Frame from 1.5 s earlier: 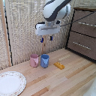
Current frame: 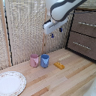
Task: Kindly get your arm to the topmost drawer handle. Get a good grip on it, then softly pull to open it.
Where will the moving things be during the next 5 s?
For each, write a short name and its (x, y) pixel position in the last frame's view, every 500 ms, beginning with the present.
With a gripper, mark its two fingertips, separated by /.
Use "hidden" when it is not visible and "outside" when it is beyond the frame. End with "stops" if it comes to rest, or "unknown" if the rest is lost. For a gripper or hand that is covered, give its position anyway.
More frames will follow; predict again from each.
gripper: (60, 32)/(53, 37) (63, 30)/(56, 36) (65, 27)/(59, 34) (68, 27)/(63, 34) (69, 22)/(65, 31) (73, 22)/(70, 30) (81, 21)/(78, 30) (85, 21)/(83, 29) (90, 21)/(86, 30) (90, 23)/(87, 29) (88, 24)/(88, 25)

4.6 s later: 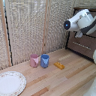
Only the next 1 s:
brown fabric drawer with beaded handle: (87, 24) (86, 25) (84, 26)
gripper: (90, 23)/(87, 28) (87, 24)/(86, 26) (82, 26)/(82, 27)

